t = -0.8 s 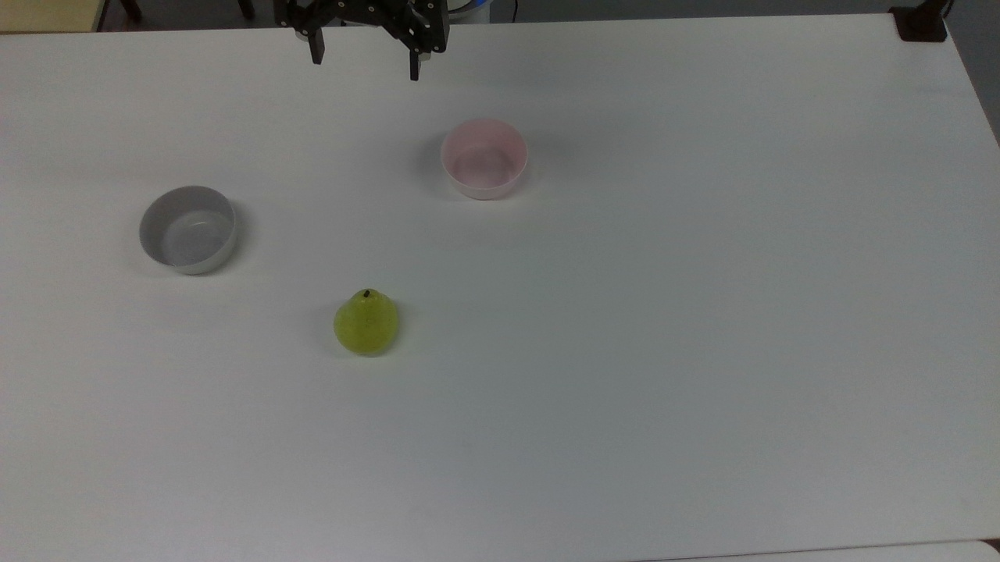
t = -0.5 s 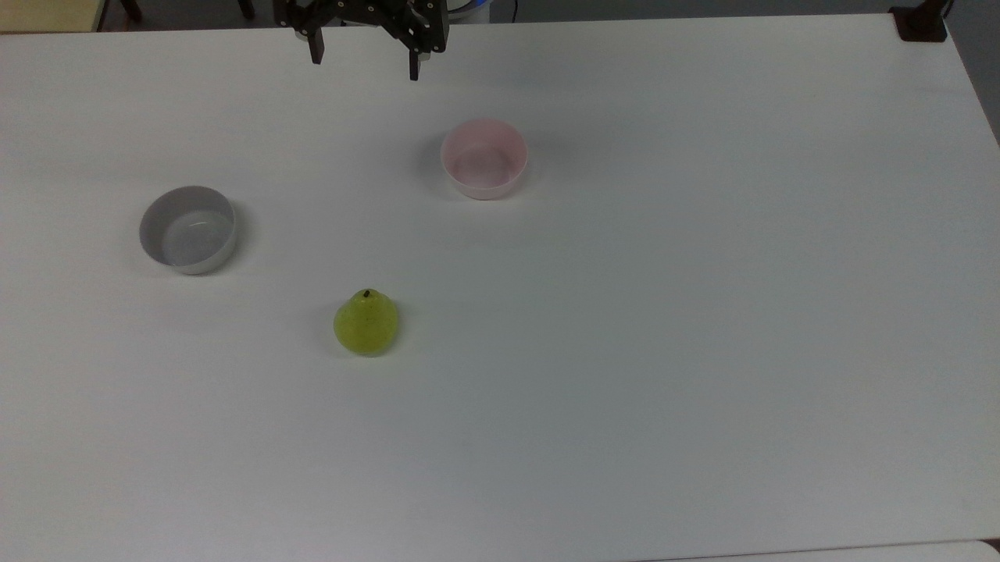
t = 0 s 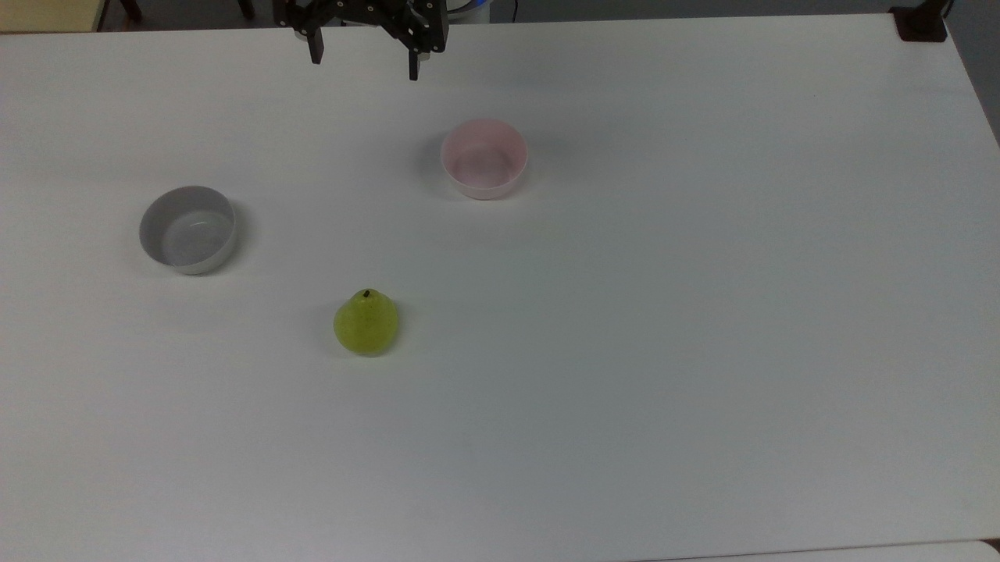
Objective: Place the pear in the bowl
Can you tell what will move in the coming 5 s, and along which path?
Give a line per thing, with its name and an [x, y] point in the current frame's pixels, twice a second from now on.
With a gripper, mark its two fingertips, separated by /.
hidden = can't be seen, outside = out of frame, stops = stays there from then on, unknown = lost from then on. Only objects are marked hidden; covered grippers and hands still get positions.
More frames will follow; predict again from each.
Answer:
gripper: [323, 57]/[409, 71] [323, 57]/[409, 71] [324, 57]/[410, 71] [323, 58]/[410, 71] [324, 59]/[410, 72] [331, 118]/[415, 129] [337, 212]/[418, 221] [323, 274]/[398, 283] [325, 298]/[398, 306] [329, 308]/[399, 315] [339, 323]/[394, 327]

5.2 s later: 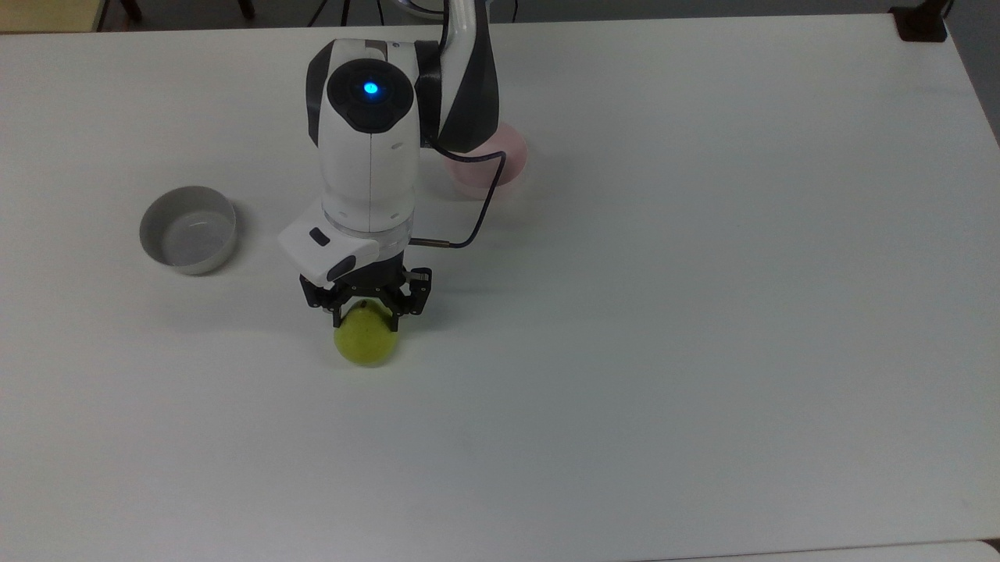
green pear: [366, 333] [365, 332] [365, 320] [386, 277] [450, 191] [484, 153] stops
gripper: [341, 324]/[392, 328] [341, 324]/[392, 329] [338, 316]/[389, 320] [360, 273]/[412, 276] [430, 182]/[479, 181] [473, 142]/[517, 137] [473, 141]/[516, 136] [472, 150]/[514, 144] [464, 150]/[524, 142] [461, 140]/[528, 135] [409, 98]/[491, 100]

